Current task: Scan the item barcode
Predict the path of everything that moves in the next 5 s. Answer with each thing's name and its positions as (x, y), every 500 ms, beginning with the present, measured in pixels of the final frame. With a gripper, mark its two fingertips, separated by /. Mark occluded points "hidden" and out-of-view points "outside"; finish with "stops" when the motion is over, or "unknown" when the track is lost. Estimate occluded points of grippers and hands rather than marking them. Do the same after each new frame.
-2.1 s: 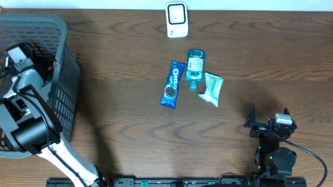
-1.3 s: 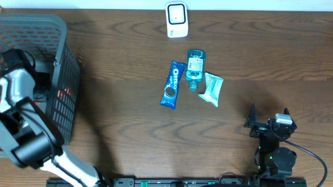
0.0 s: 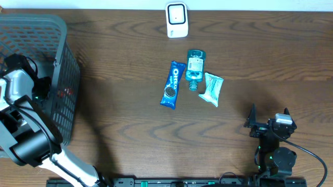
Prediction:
red Nescafe stick sachet: (54, 95) (54, 100) (49, 95) (22, 78) (90, 83) (159, 88) (177, 96) (181, 103) stops
robot's left gripper: (52, 113)/(49, 91) (51, 103)/(51, 102) (37, 96)/(37, 95) outside (93, 53)/(94, 52) (167, 74)/(168, 74) (185, 93)/(186, 93) (179, 99)/(192, 98) (183, 100)/(184, 100) (151, 31)/(158, 31) (59, 0)/outside

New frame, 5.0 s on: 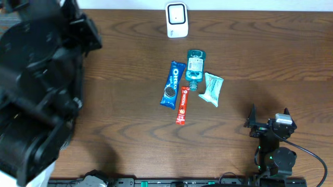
robot's left gripper: (59, 0)/outside (48, 16)/(61, 14) (41, 46)/(58, 45) (24, 68)/(41, 67) outside/(28, 109) outside/(21, 163) outside outside (3, 159)/(50, 160) (49, 123)/(82, 117) (63, 120)/(93, 114)
robot's right gripper: (254, 104)/(284, 108) (254, 104)/(284, 108) (254, 104)/(284, 108) (254, 104)/(284, 108) (254, 104)/(284, 108) (254, 104)/(284, 108) (254, 104)/(284, 108) (254, 104)/(284, 108) (259, 103)/(289, 109) (255, 101)/(285, 103) (235, 97)/(262, 94)

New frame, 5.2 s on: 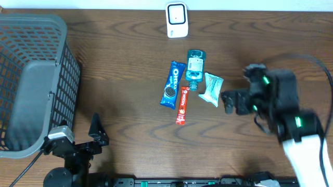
teal mouthwash bottle: (195, 69) (195, 69) (195, 69) (195, 69) (195, 69) (195, 69) (196, 68) (199, 67) (207, 67) (210, 67) (211, 67)
pale mint packet: (212, 89) (212, 89) (212, 89) (212, 89) (212, 89) (212, 89) (212, 89) (213, 89) (217, 90) (220, 92) (221, 92)
robot's left gripper: (66, 121)/(95, 114) (70, 125)/(98, 118) (72, 128)/(100, 121) (76, 135)/(103, 128) (77, 138)/(104, 130) stops
robot's right gripper: (223, 94)/(250, 90) (194, 75)/(217, 74) (193, 52)/(217, 54) (184, 67)/(209, 63) (191, 78)/(211, 69) (188, 85)/(205, 77) (187, 81)/(205, 72) (194, 78)/(203, 72) (203, 75)/(207, 73) (196, 81)/(199, 80) (188, 81)/(205, 73)

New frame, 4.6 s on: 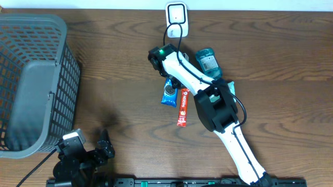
red Nescafe stick sachet: (183, 107) (183, 107) (183, 107) (183, 107) (183, 107) (183, 107) (182, 107) (176, 108) stops
teal mouthwash bottle: (211, 67) (211, 67) (212, 66) (220, 68) (222, 68) (221, 68) (200, 74) (180, 86) stops
blue Oreo pack: (172, 83) (172, 83) (172, 83) (172, 83) (172, 83) (172, 83) (170, 83) (163, 85) stops
robot's right gripper: (193, 83)/(197, 82) (188, 76)/(207, 68) (207, 62)/(227, 58) (214, 71)/(225, 67) (215, 70)/(229, 68) (220, 71)/(228, 69) (194, 74)/(200, 73) (173, 85)/(181, 85) (177, 78)/(200, 76) (164, 89)/(187, 83) (164, 87)/(188, 81)

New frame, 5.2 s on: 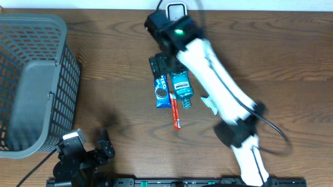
teal mouthwash bottle: (181, 87) (181, 87) (181, 86) (181, 86) (182, 86) (182, 80) (179, 67) (176, 54) (179, 21) (177, 15) (176, 18)
robot's right gripper: (159, 75)/(186, 68) (187, 85)/(220, 80) (177, 85)/(202, 82) (172, 90)/(195, 87) (173, 92)/(193, 89) (177, 93)/(192, 90) (172, 78)/(187, 74) (170, 64)/(186, 59) (172, 31)/(189, 28) (170, 20)/(185, 18) (168, 19)/(183, 18)

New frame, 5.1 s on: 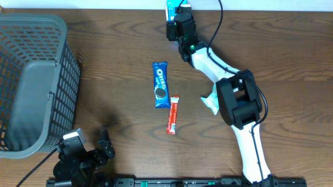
teal mouthwash bottle: (176, 19) (194, 20) (256, 29) (299, 45) (315, 71) (331, 97) hidden (330, 102) stops
robot's right gripper: (169, 20)/(184, 19) (188, 22)/(203, 23) (247, 23)/(263, 26) (310, 52)/(326, 60) (328, 87)/outside (328, 86)/outside (291, 32)/(317, 44) (204, 55)/(230, 63) (202, 83)/(222, 89) (209, 93)/(222, 96) (212, 92)/(221, 95)

